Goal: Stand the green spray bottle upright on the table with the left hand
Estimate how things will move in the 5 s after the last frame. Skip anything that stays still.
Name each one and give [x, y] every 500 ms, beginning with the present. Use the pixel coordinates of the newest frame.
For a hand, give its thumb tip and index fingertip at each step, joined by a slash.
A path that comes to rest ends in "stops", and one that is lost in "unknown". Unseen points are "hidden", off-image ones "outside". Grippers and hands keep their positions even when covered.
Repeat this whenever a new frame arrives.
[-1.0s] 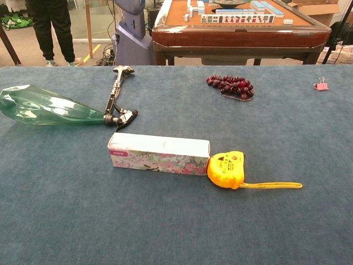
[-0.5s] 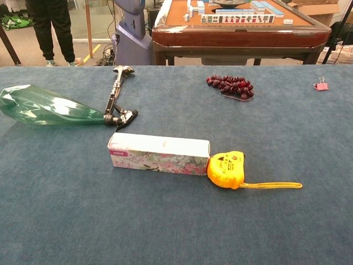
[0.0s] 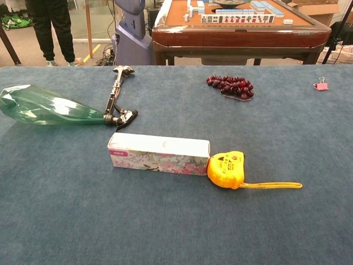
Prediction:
green spray bottle: [58, 109] [58, 109] [58, 109] [58, 109] [58, 109] [57, 109] [56, 108] [58, 95] [68, 76] [82, 67] [86, 70]
white five-fingered robot hand: outside [42, 89]/[72, 57] [68, 106]/[91, 84] [70, 115]/[90, 98] [75, 120]/[93, 105] [74, 121]/[89, 108] [74, 124]/[90, 109] [74, 101]/[85, 84] [76, 72]/[80, 49] [80, 54]/[79, 27] [80, 58]/[78, 29]

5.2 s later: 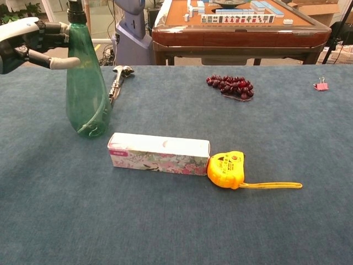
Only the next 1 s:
green spray bottle: [85, 73] [78, 74] [75, 74]
white five-fingered robot hand: [79, 62]/[78, 33] [66, 64]/[71, 28] [49, 67]/[59, 25]

